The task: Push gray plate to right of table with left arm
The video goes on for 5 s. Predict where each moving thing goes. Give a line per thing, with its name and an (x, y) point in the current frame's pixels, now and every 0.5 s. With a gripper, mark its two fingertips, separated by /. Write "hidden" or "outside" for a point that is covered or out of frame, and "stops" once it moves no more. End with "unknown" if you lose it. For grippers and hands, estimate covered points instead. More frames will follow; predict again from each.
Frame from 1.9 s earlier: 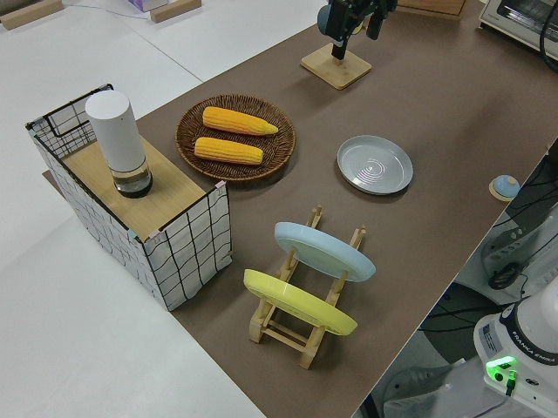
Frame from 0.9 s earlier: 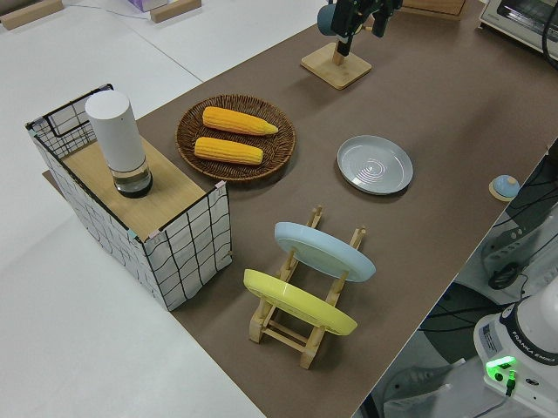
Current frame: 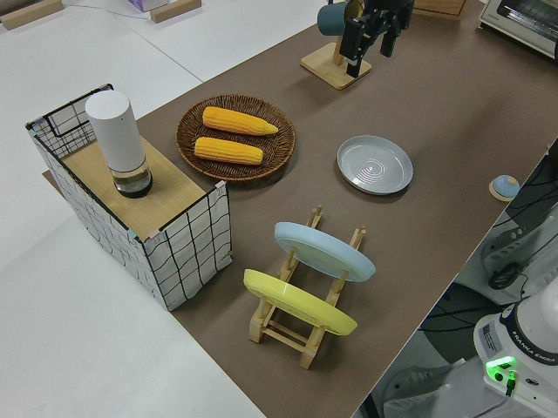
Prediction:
gray plate: (375, 165) (375, 165) (375, 165) (375, 165) (375, 165) (375, 165) (375, 165) (375, 165) (380, 162) (389, 157) (398, 153)
black robot gripper: (352, 76)/(385, 56) (350, 99)/(382, 79) (349, 123)/(379, 102) (350, 142)/(378, 120) (351, 161)/(377, 139) (352, 178)/(376, 155) (355, 186)/(375, 166) (357, 194)/(374, 177) (363, 194)/(377, 179) (373, 187)/(384, 173) (382, 180)/(391, 167)

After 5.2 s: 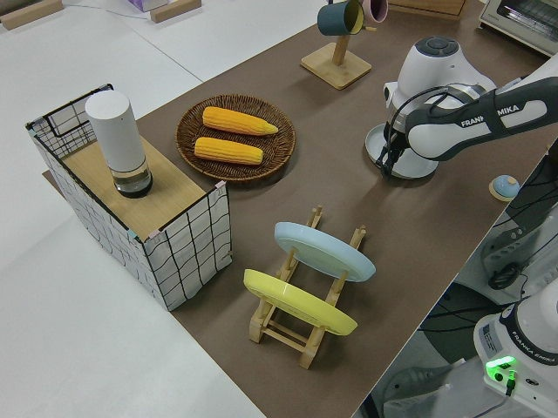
gray plate: (402, 151) (423, 133) (441, 116) (456, 101) (467, 90) (469, 87) stops
black robot gripper: (386, 178)/(394, 165) (410, 157)/(418, 145) (431, 138)/(439, 127) (448, 123)/(456, 113) (460, 112)/(469, 101) (459, 111)/(470, 97) (452, 106)/(465, 90) (436, 97)/(452, 79) (420, 87)/(438, 68) (396, 80)/(419, 61) (367, 72)/(397, 53)

